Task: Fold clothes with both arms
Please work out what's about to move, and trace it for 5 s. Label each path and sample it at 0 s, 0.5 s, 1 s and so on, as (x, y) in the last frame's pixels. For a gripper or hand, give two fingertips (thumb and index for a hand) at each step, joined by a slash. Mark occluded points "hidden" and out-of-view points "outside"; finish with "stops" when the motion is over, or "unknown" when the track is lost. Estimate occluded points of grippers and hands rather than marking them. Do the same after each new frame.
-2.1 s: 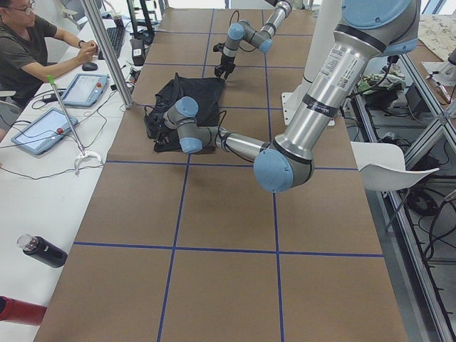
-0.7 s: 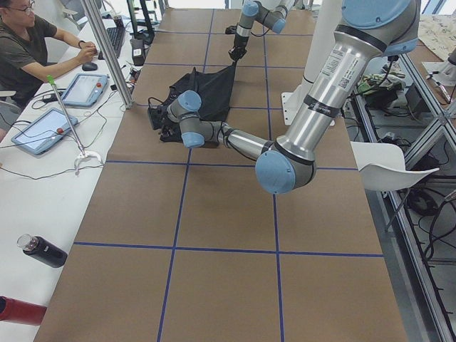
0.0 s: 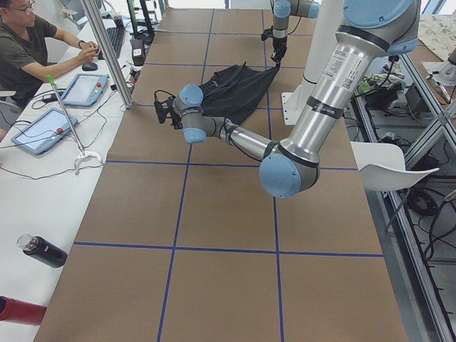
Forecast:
black shirt: (231, 96) (233, 97) (235, 97) (237, 98) (237, 98) (237, 98) (237, 98) (235, 97) (233, 96) (222, 99) (209, 104)
robot's left gripper: (172, 125)/(169, 113) (188, 122)/(183, 108) (215, 125)/(209, 114) (226, 132)/(220, 122) (229, 135)/(224, 126) (231, 135)/(226, 127) (232, 136)/(227, 128) (231, 135)/(229, 132) (223, 129)/(222, 129) (185, 120)/(185, 119) (158, 117)/(158, 116)
robot's right gripper: (278, 66)/(278, 66) (285, 69)/(289, 65) (263, 66)/(273, 60) (251, 66)/(262, 61) (251, 66)/(261, 61) (250, 67)/(261, 62) (250, 68)/(260, 63) (250, 68)/(260, 64) (250, 68)/(260, 64) (249, 68)/(260, 63) (245, 69)/(256, 65)

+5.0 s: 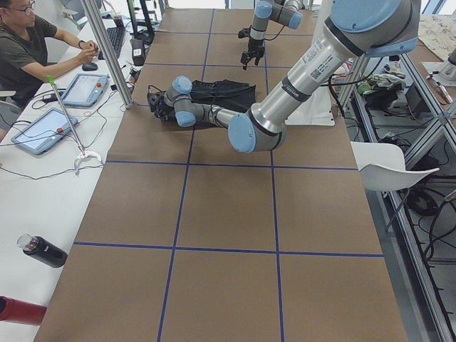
robot's left gripper: (159, 116)/(159, 116) (157, 123)/(155, 113) (179, 127)/(176, 110) (190, 131)/(186, 113) stops
robot's right gripper: (246, 69)/(256, 65) (239, 73)/(249, 70) (239, 81)/(249, 78) (252, 87)/(252, 80) (256, 85)/(252, 81) (254, 90)/(250, 85) (250, 91)/(247, 86) (248, 89)/(248, 89) (245, 83)/(245, 83) (256, 84)/(256, 83) (253, 83)/(253, 82)

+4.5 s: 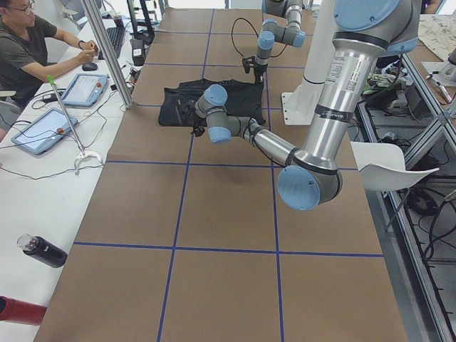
robot's left gripper: (192, 133)/(187, 115) (192, 133)/(187, 115) (192, 133)/(187, 115) (192, 133)/(187, 115) (192, 133)/(187, 115) (192, 132)/(187, 115) (192, 132)/(187, 115) (192, 132)/(187, 114) (193, 131)/(187, 114) (210, 123)/(201, 107) (243, 123)/(231, 110)
robot's right gripper: (257, 84)/(257, 84) (253, 84)/(253, 81) (250, 88)/(254, 81) (250, 87)/(257, 82) (250, 88)/(257, 84) (247, 87)/(255, 84) (247, 88)/(255, 84) (248, 88)/(253, 86) (250, 86)/(251, 86) (252, 82)/(253, 82) (253, 81)/(254, 81)

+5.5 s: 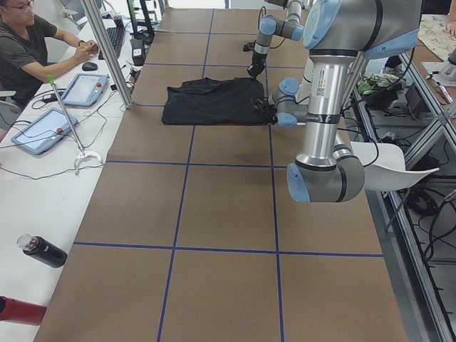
black shirt: (215, 103) (215, 103) (215, 103) (215, 103) (221, 100) (228, 97) (235, 94) (235, 94) (232, 96) (228, 97) (225, 99)
hand on the left: (88, 43)/(95, 43) (89, 45)/(95, 45) (89, 46)/(95, 47) (89, 48)/(95, 50) (89, 49)/(95, 50) (90, 49)/(96, 51) (90, 50)/(96, 52) (90, 50)/(96, 52) (90, 48)/(96, 50) stops
robot's left gripper: (265, 123)/(255, 112) (271, 125)/(261, 116) (268, 121)/(264, 117) (266, 116)/(266, 116) (270, 108)/(270, 107) (277, 89)/(277, 89) (280, 77)/(280, 77) (280, 72)/(280, 72) (267, 74)/(267, 74) (247, 80)/(247, 80) (227, 88)/(227, 87)
robot's right gripper: (253, 81)/(254, 81) (253, 81)/(254, 81) (253, 81)/(254, 81) (253, 81)/(254, 81) (255, 77)/(255, 77) (262, 67)/(263, 67) (269, 58)/(270, 57) (269, 54)/(270, 53) (255, 61)/(256, 61) (240, 64)/(241, 63) (228, 69)/(229, 68)

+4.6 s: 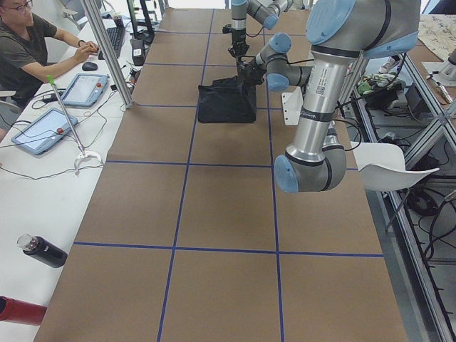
black shirt: (228, 98) (225, 99) (222, 100) stops
robot's left gripper: (245, 81)/(245, 81) (225, 89)/(225, 89) (201, 101)/(201, 101) (178, 115)/(171, 104) (185, 118)/(178, 102) (198, 133)/(198, 116) (194, 160)/(203, 144) (180, 214)/(195, 196) (176, 241)/(191, 220) stops
robot's right gripper: (239, 64)/(240, 64) (227, 69)/(228, 69) (206, 78)/(208, 78) (181, 77)/(190, 74) (184, 67)/(196, 64) (196, 49)/(203, 44) (205, 30)/(208, 25) (215, 14)/(215, 9) (219, 10)/(219, 4) stops

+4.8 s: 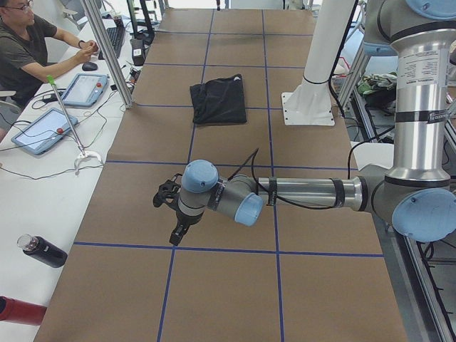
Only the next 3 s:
robot's left gripper: (177, 241)/(191, 219) (177, 238)/(191, 217) (176, 237)/(191, 216) (177, 237)/(191, 216) (177, 236)/(191, 215) (177, 234)/(191, 213) (185, 228)/(199, 207)

